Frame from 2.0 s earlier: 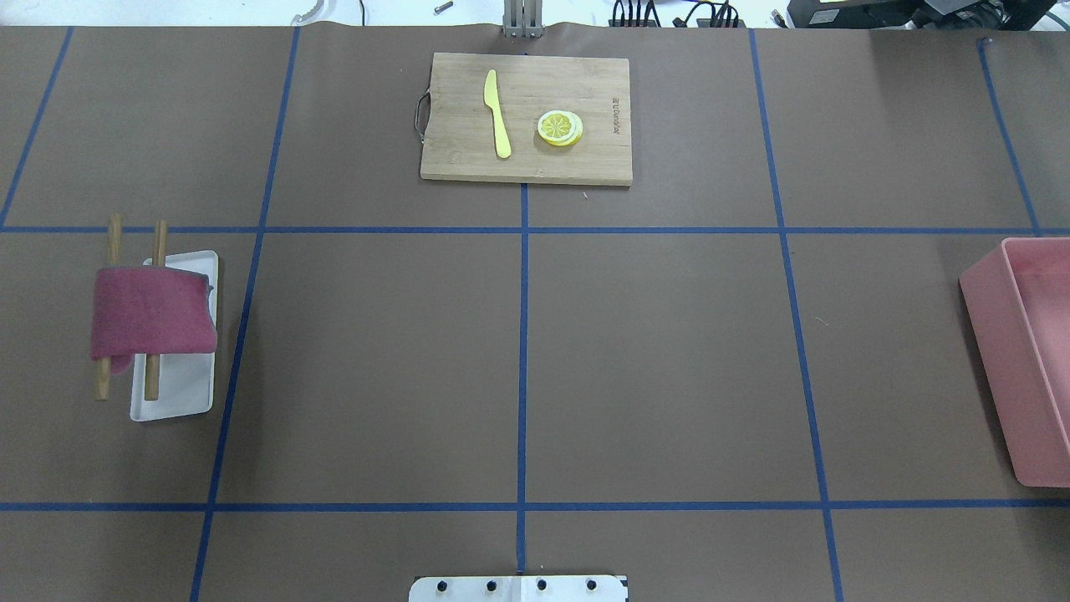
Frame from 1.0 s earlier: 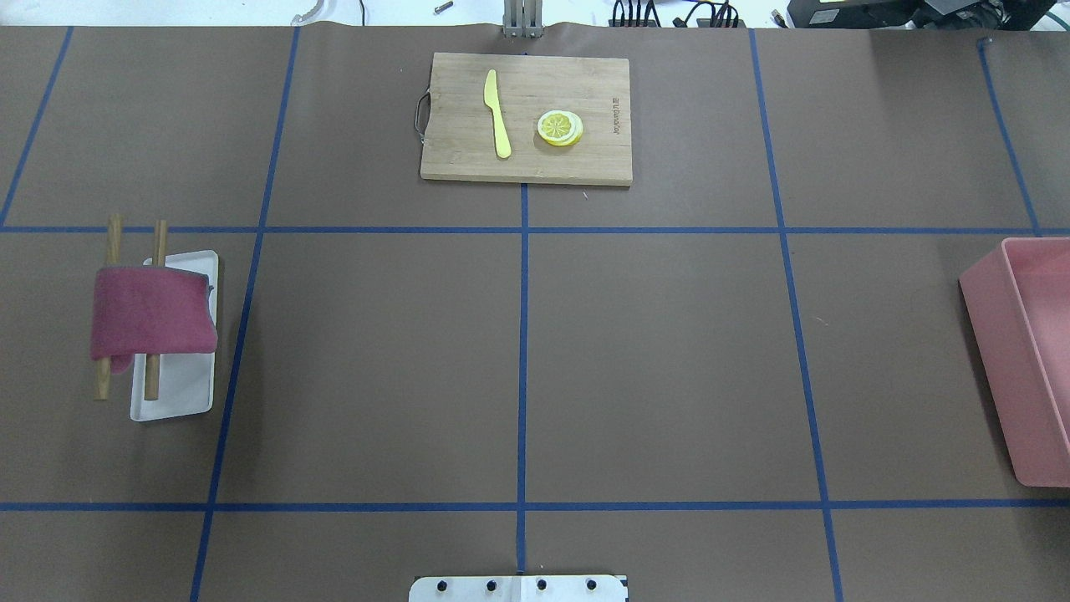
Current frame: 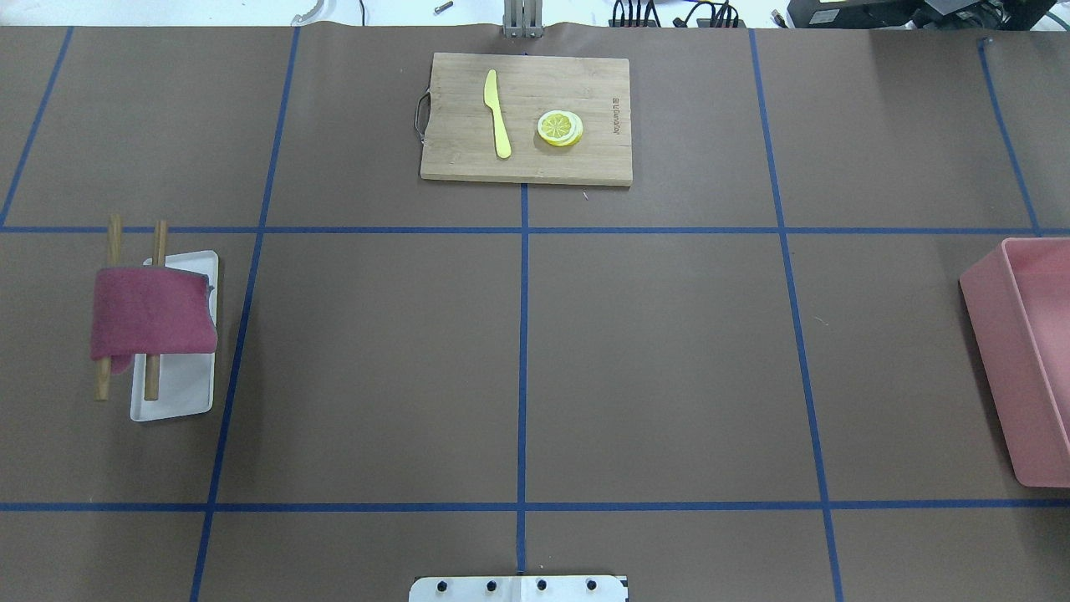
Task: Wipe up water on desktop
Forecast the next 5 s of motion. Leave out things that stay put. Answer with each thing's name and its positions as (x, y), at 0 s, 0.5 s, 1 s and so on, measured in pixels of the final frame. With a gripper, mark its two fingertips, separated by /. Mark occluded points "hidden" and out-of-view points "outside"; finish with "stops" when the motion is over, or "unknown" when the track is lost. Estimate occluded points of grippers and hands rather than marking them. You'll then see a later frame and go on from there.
pink cloth: (152, 313) (152, 313) (152, 313) (153, 312) (155, 310) (167, 288) (239, 247) (379, 238) (510, 246) (576, 249) (590, 246)
robot's left gripper: outside outside/(55, 255) (65, 302)/(123, 291) (96, 307)/(122, 303) (112, 303)/(114, 303) (120, 290)/(122, 289) (236, 218)/(239, 217) (418, 220)/(421, 219) (531, 215)/(533, 213) (581, 216)/(583, 214) (587, 210)/(589, 208)
robot's right gripper: outside outside outside outside outside outside (1068, 267)/outside (1007, 264)/(1056, 247) (876, 263)/(924, 240) (699, 293)/(745, 262) (626, 299)/(672, 265)

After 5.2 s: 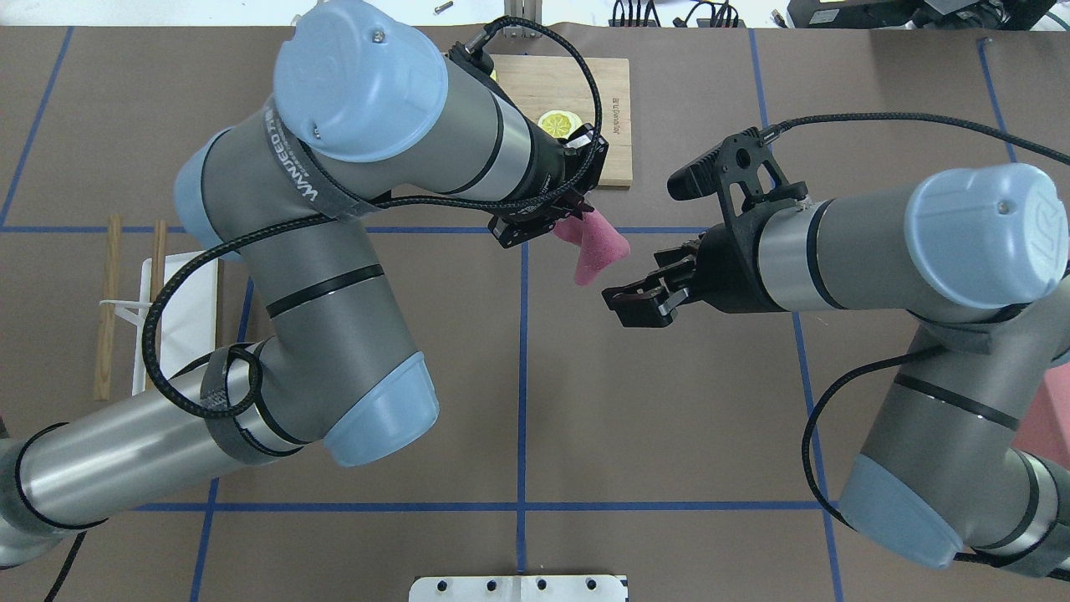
pink cloth: (590, 244) (589, 244) (595, 255) (601, 266) (608, 282) (621, 311) (624, 355) (630, 390) (743, 385) (818, 381) (758, 386)
robot's left gripper: (585, 209)/(587, 207) (584, 211)/(587, 209) (592, 235)/(594, 233) (600, 244)/(602, 242) (601, 243)/(604, 240) (521, 243)/(568, 189) (404, 230)/(465, 177) (326, 208)/(391, 167) (198, 178)/(267, 149) (78, 173)/(150, 157) (18, 176)/(91, 165)
robot's right gripper: (609, 297)/(656, 262) (589, 291)/(640, 255) (585, 291)/(632, 257) (588, 288)/(627, 260) (612, 286)/(616, 284) (631, 309)/(635, 308) (613, 382)/(617, 382) (639, 401)/(643, 401) (777, 387)/(781, 387) (824, 379)/(828, 379) (703, 389)/(707, 389)

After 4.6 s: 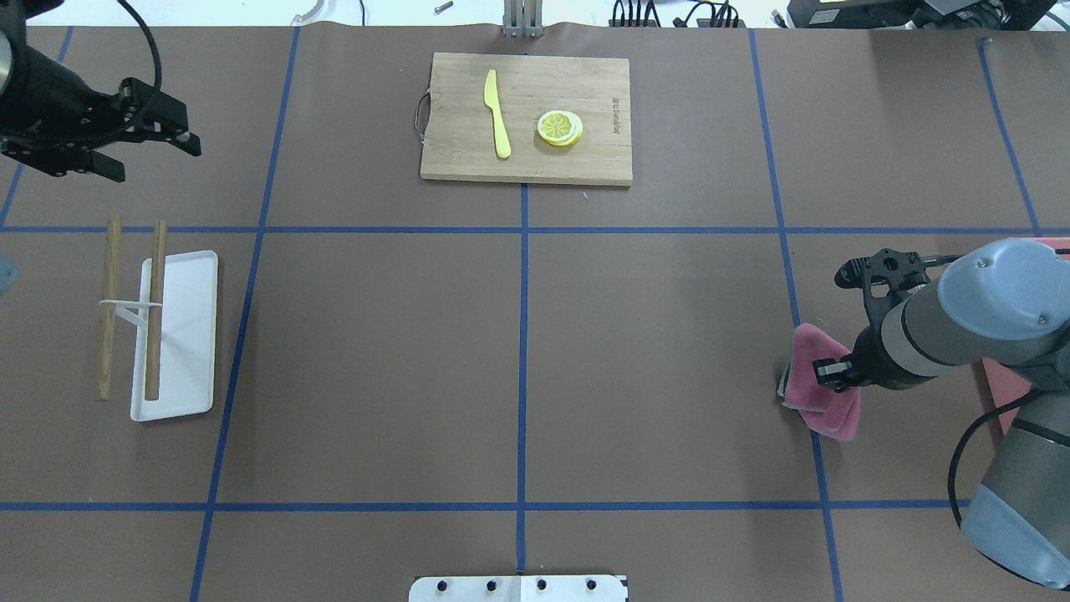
pink cloth: (821, 381) (741, 387) (700, 396) (785, 399) (713, 418) (644, 426) (661, 396) (774, 369) (903, 355) (1022, 343) hidden
robot's left gripper: (57, 173)/(130, 159) (11, 177)/(84, 165) outside/(39, 174) outside/(21, 180) outside/(20, 180) outside/(18, 177) outside/(16, 178) outside/(10, 183) outside/(9, 183) outside/(2, 190) outside
robot's right gripper: (804, 377)/(808, 376) (676, 395)/(680, 395) (711, 397)/(715, 398) (813, 401)/(816, 401) (716, 420)/(719, 420) (614, 425)/(618, 426) (667, 379)/(671, 380) (794, 388)/(798, 388) (903, 385)/(908, 385) (1056, 344)/(1061, 343) outside

